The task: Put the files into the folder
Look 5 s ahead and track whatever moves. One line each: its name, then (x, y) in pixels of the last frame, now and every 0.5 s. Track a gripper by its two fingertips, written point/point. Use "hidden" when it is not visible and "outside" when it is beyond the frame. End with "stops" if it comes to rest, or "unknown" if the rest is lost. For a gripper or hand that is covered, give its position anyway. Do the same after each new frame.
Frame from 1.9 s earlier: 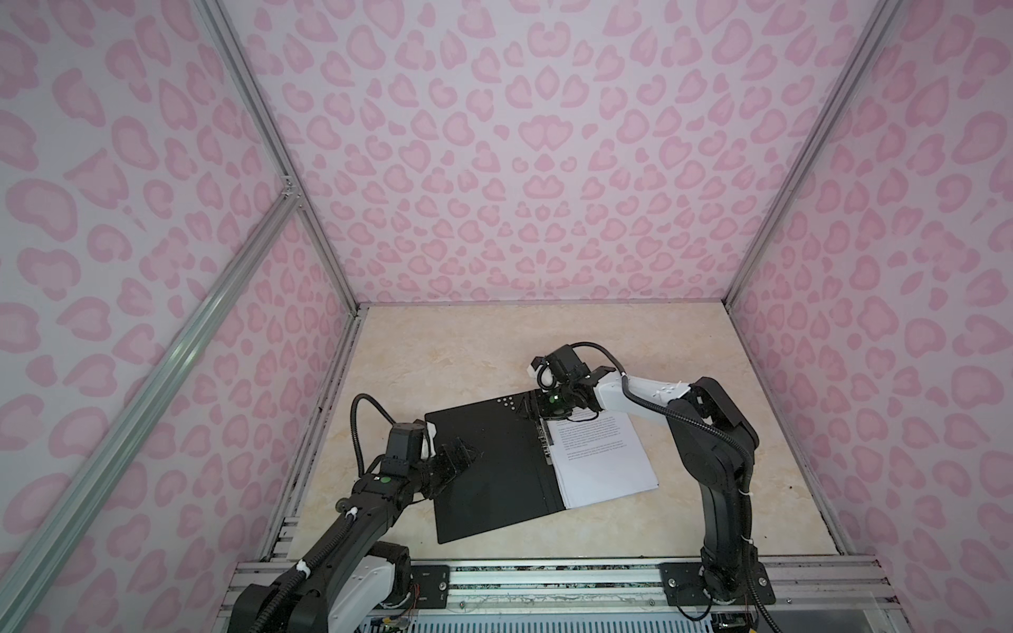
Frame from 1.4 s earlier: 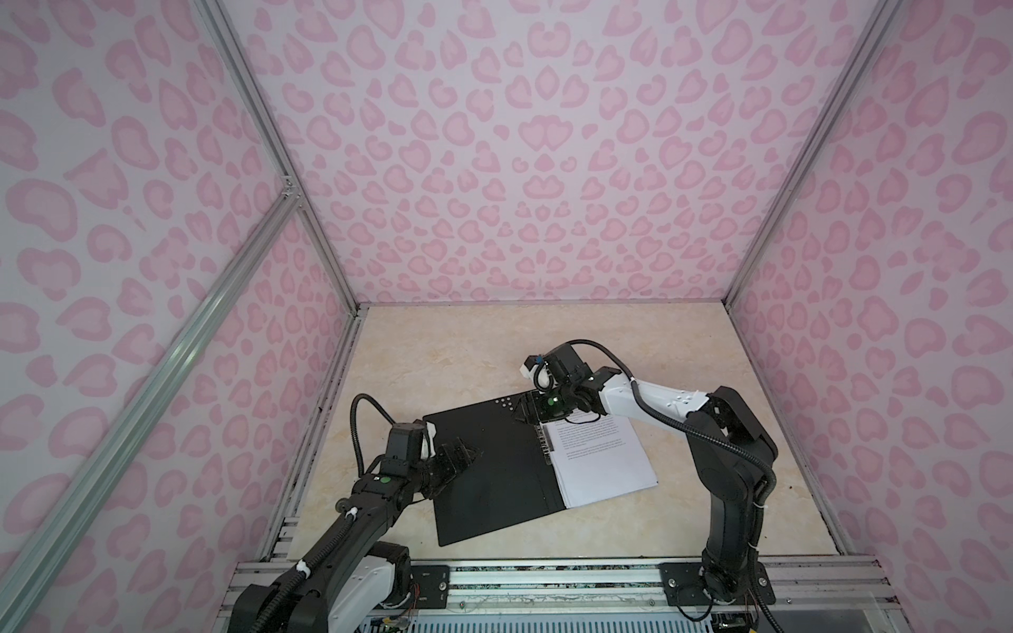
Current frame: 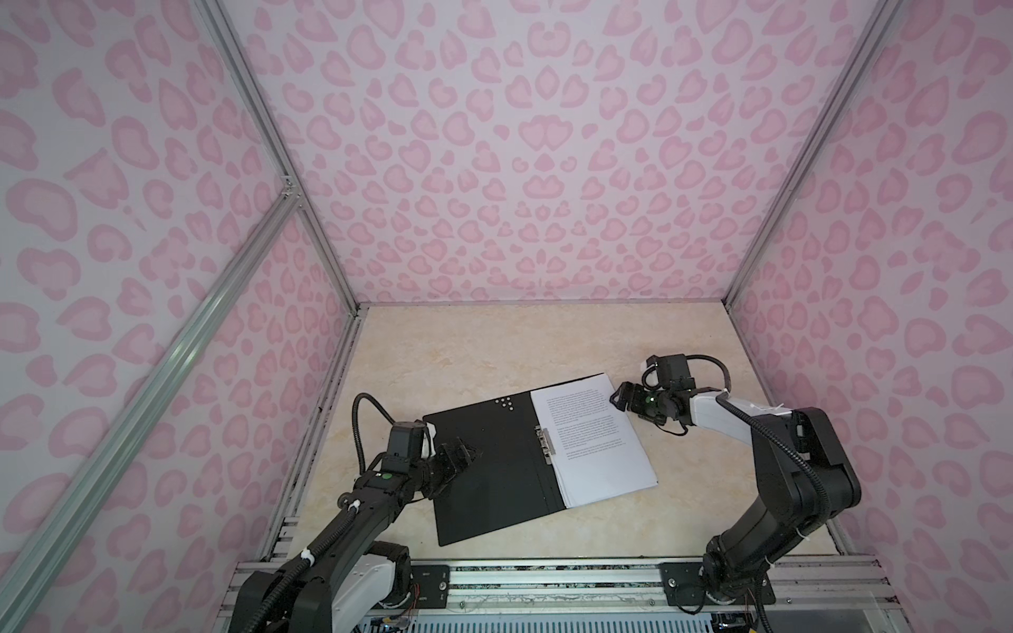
white printed paper sheets: (590, 438) (588, 440) (585, 441) (584, 442) (584, 442) (584, 442) (584, 441) (584, 440) (580, 430) (576, 421) (576, 417)
robot's right gripper: (611, 400)/(636, 410) (598, 411)/(624, 423) (596, 390)/(629, 401) (536, 417)/(563, 434) (532, 428)/(547, 442) (534, 432)/(541, 440) (535, 436)/(539, 441) (537, 435)/(539, 438) (537, 433)/(538, 433) (539, 427)/(539, 427) (544, 441)/(544, 441)

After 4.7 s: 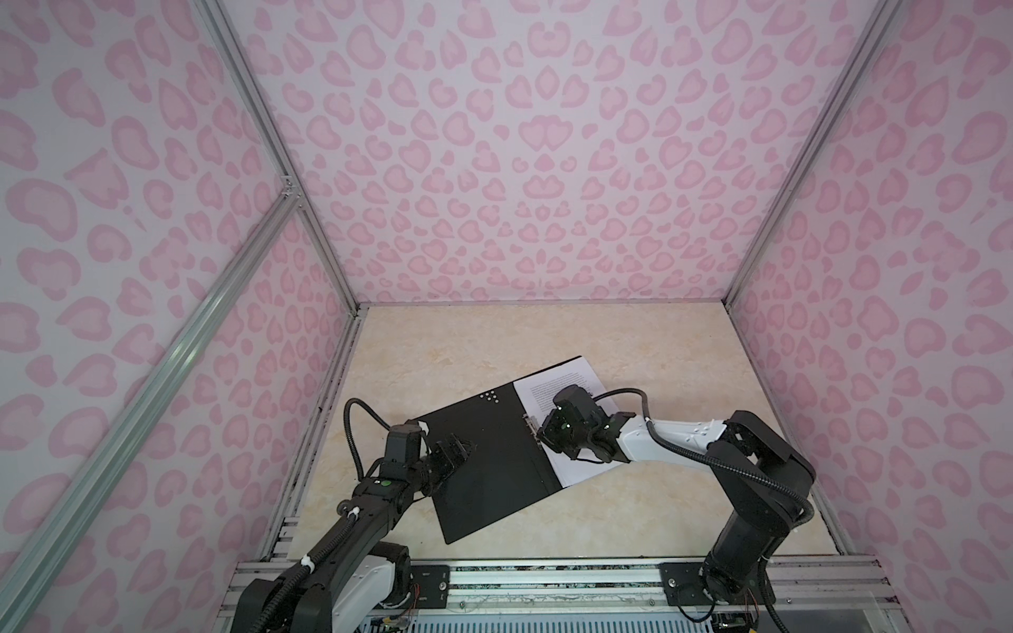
folder with white cover and black interior: (526, 442) (526, 437) (526, 433) (530, 434) (536, 437) (542, 439) (542, 439) (541, 439) (541, 438) (546, 437) (551, 435)
white printed paper sheets: (576, 421) (575, 415) (575, 409) (580, 412) (587, 416) (594, 420) (594, 421) (593, 421) (593, 421) (599, 421) (605, 421)
robot's left gripper: (447, 470)/(472, 446) (444, 470)/(468, 445) (442, 469)/(467, 444) (443, 464)/(468, 439) (448, 447)/(473, 426) (441, 484)/(464, 459) stops
robot's right gripper: (540, 434)/(541, 435) (545, 443)/(546, 443) (548, 439)/(548, 439) (546, 434)/(546, 435) (550, 435)/(564, 442) (542, 420)/(561, 416) (544, 432)/(556, 428) (542, 429)/(549, 427) (542, 427)/(547, 426) (551, 421)/(551, 421) (557, 417)/(558, 417)

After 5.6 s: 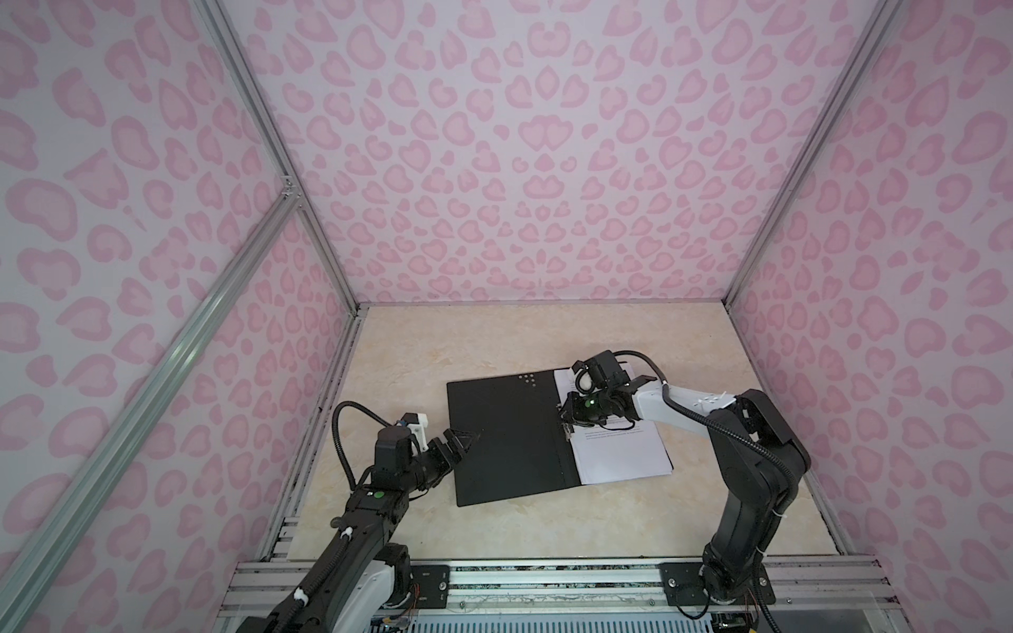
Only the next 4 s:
white printed paper sheets: (609, 424) (573, 437) hidden hidden hidden hidden hidden hidden hidden
robot's left gripper: (456, 457)/(476, 437) (466, 418)/(482, 402) (508, 415)/(530, 402) (571, 422)/(605, 417) (506, 382)/(541, 377) (361, 420)/(403, 399) (363, 412)/(402, 396) (379, 394)/(418, 384) unknown
robot's right gripper: (555, 418)/(560, 419) (507, 425)/(524, 428) (540, 364)/(571, 372) (640, 364)/(668, 380) (660, 375)/(691, 391) (680, 393)/(720, 404) (675, 393)/(714, 400) (665, 382)/(704, 384) unknown

